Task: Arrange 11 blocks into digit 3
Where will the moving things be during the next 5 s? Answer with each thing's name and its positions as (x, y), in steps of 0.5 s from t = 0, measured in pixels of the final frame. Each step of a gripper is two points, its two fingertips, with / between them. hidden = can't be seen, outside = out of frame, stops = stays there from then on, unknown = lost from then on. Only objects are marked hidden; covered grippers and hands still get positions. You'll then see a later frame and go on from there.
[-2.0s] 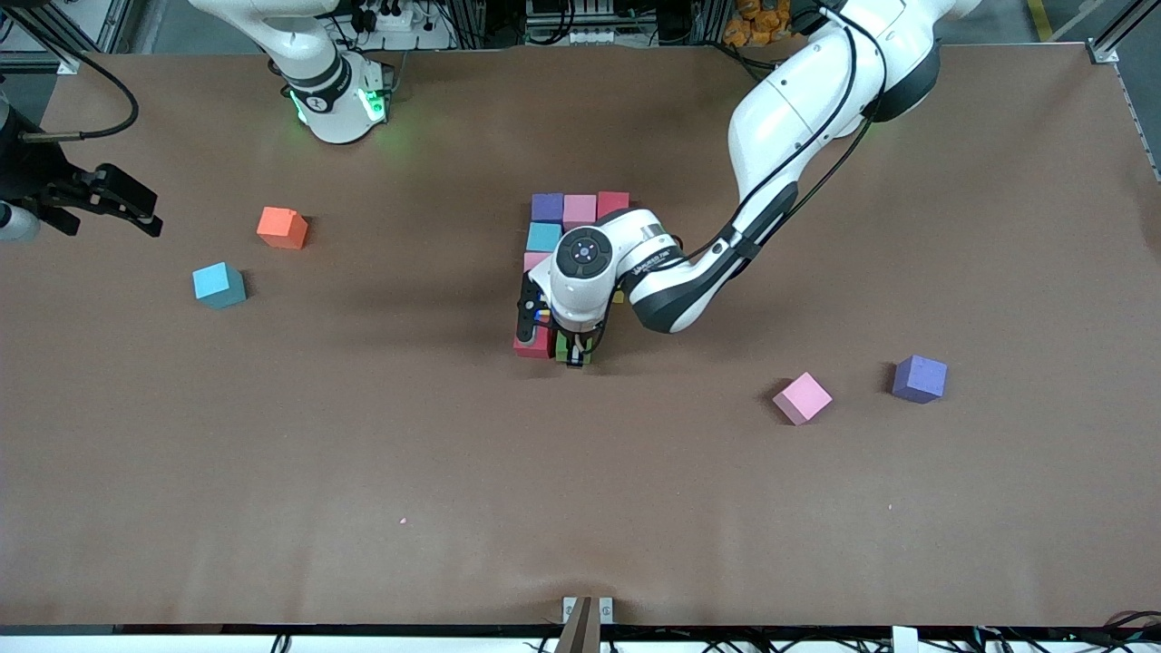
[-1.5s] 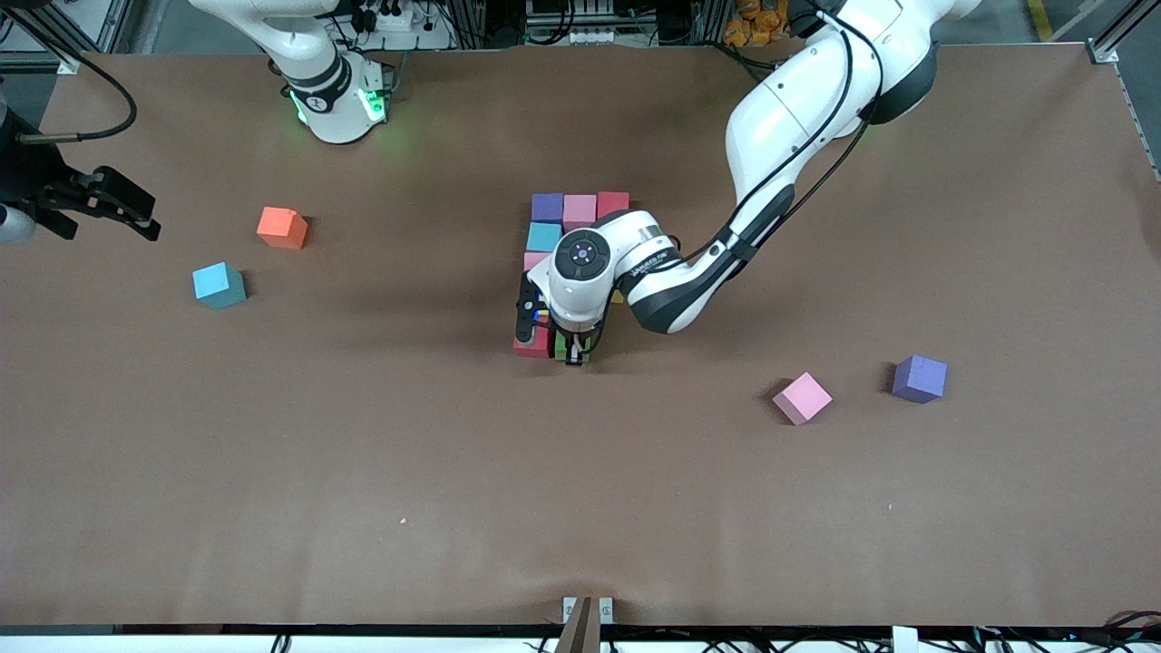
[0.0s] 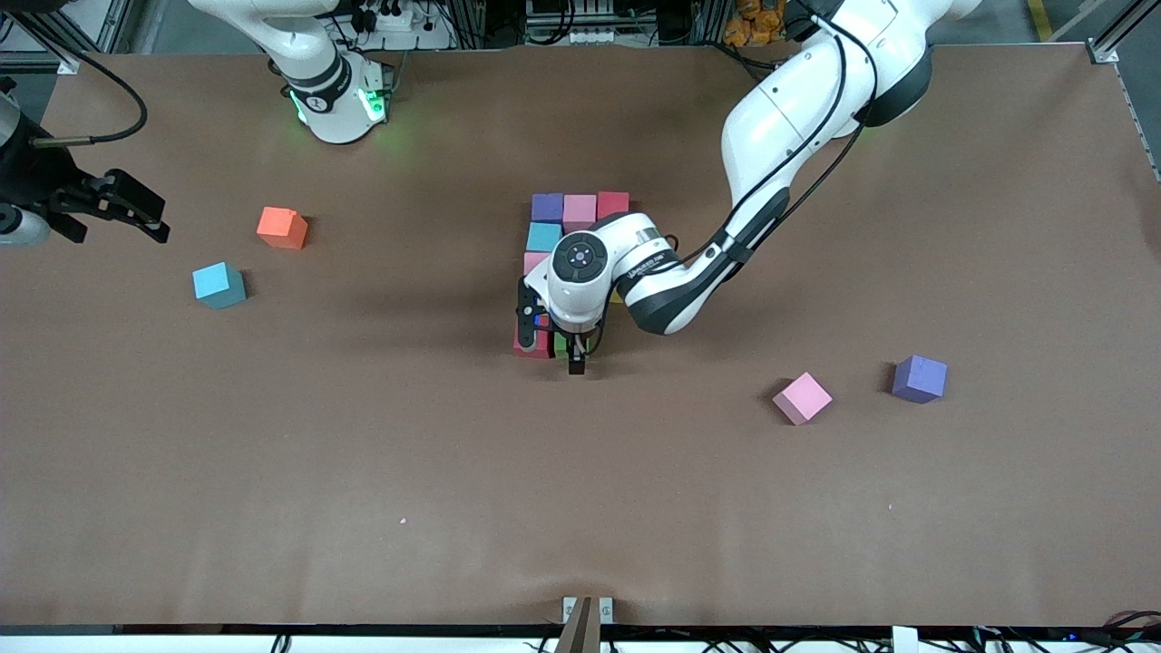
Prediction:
robot's left gripper: (573, 320)/(575, 364) (572, 323)/(574, 368) (573, 313)/(575, 358) (606, 321)/(614, 369) (690, 339)/(711, 389) (797, 365)/(834, 413) (835, 378)/(882, 415) (819, 370)/(869, 397) (816, 358)/(862, 385) (796, 363)/(839, 393) (795, 370)/(837, 399)

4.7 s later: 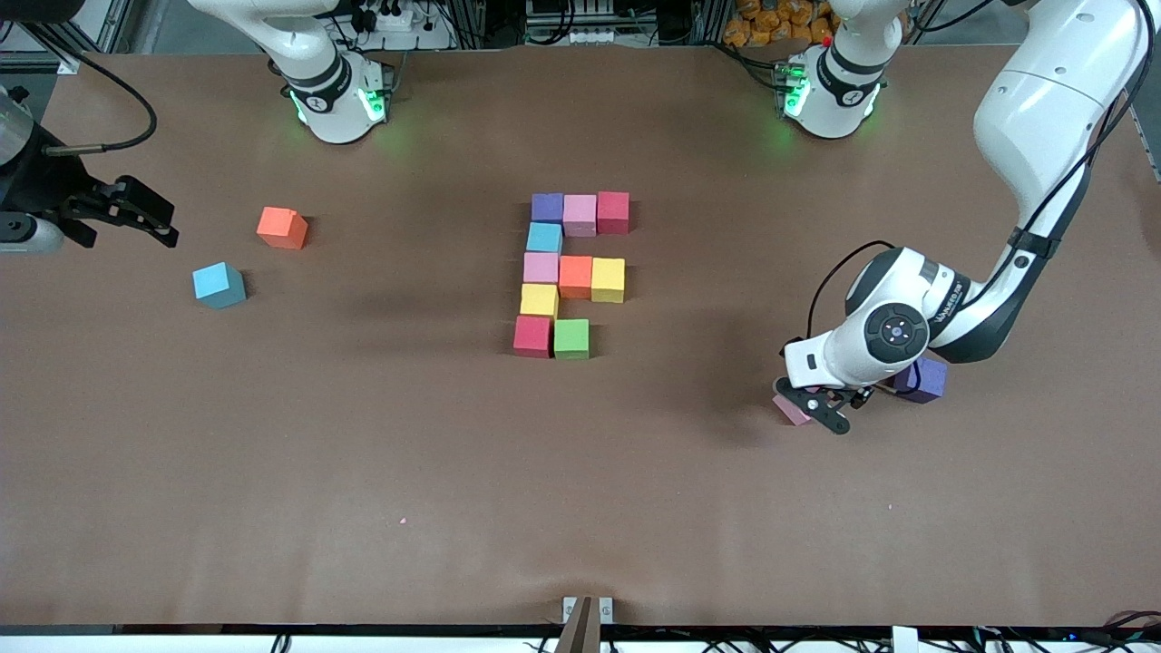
pink cube: (802, 399) (802, 399) (802, 399) (798, 398) (795, 398) (757, 390) (683, 371) (652, 355) (620, 338) stops
robot's left gripper: (793, 366)/(836, 395) (794, 371)/(837, 401) (790, 377)/(831, 407) (786, 379)/(821, 406) (787, 384)/(811, 406) (751, 378)/(772, 403) (675, 349)/(690, 377) (639, 328)/(647, 357) (623, 319)/(628, 348) stops

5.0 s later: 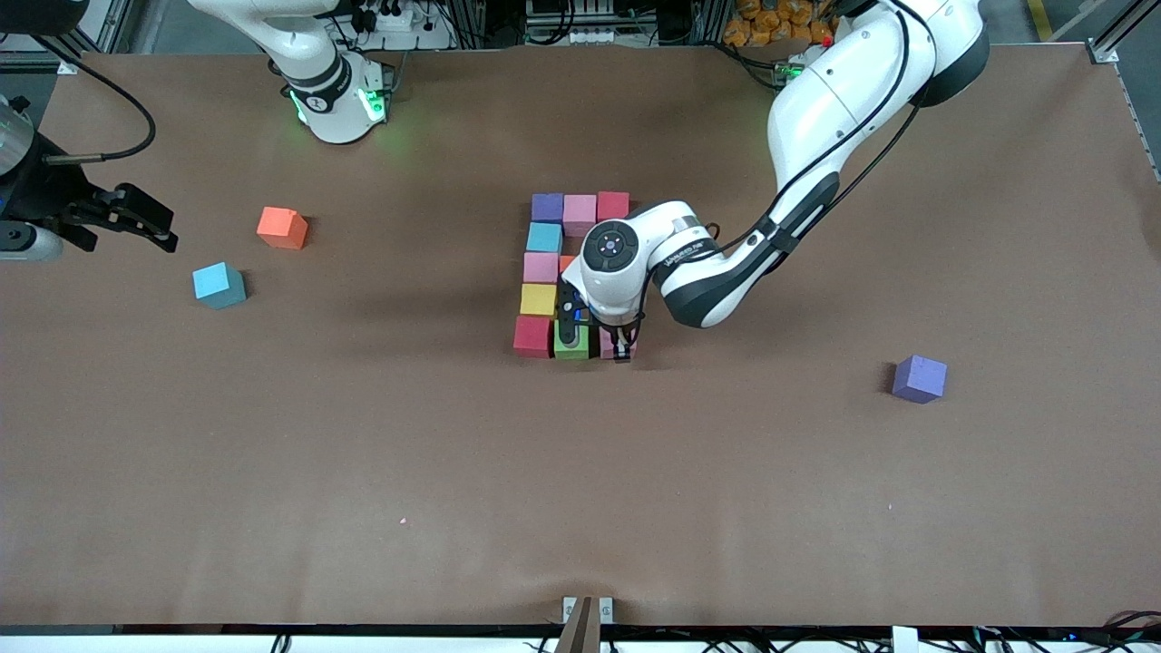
robot's left gripper: (620, 324)/(622, 352) (619, 325)/(621, 354) (612, 323)/(613, 352) (610, 326)/(611, 354) (609, 326)/(609, 354) (605, 326)/(605, 354) (603, 317)/(607, 361) (604, 316)/(608, 360) (610, 294)/(614, 340) (657, 313)/(680, 361) (695, 323)/(747, 358)

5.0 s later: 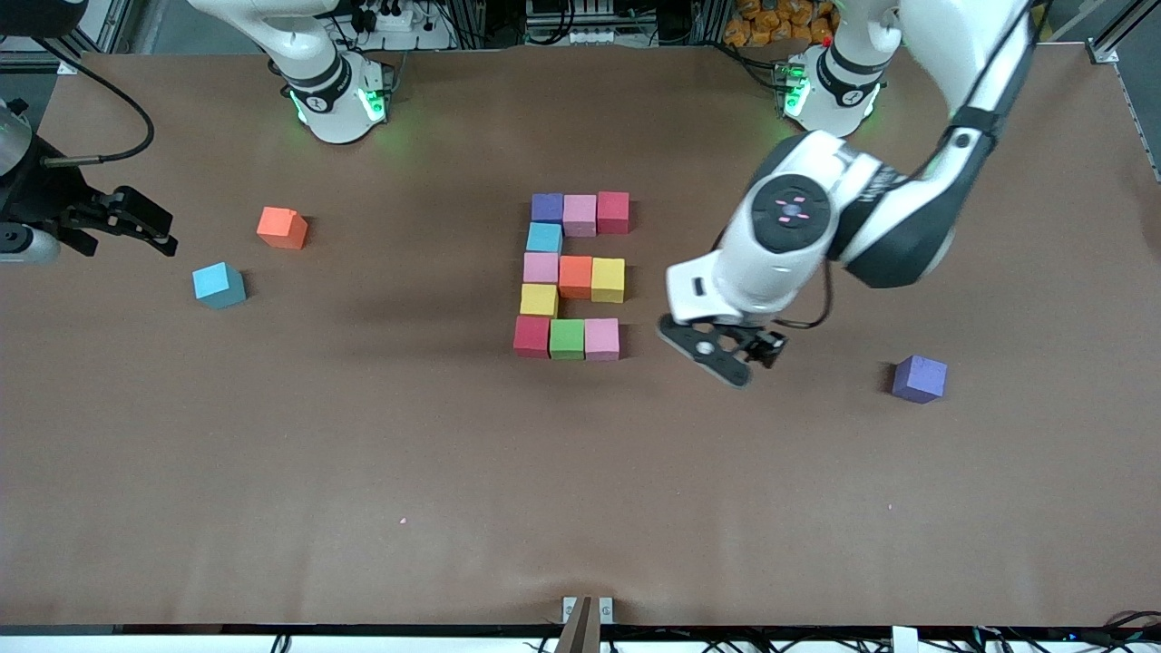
robot's left gripper: (693, 323)/(743, 358) (735, 326)/(798, 337) (830, 323)/(899, 320) (837, 313)/(906, 309) (856, 311)/(926, 305) (887, 315)/(958, 304) (917, 301)/(987, 284) (947, 287)/(1016, 270) (955, 273)/(1027, 256) (966, 258)/(1039, 240) (978, 259)/(1051, 241)
robot's right gripper: (99, 249)/(172, 249) (98, 250)/(171, 250) (91, 251)/(164, 250) (94, 252)/(165, 250) (100, 252)/(172, 249) (102, 252)/(173, 249) (103, 252)/(175, 249) (112, 256)/(183, 253) (124, 241)/(193, 238) stops

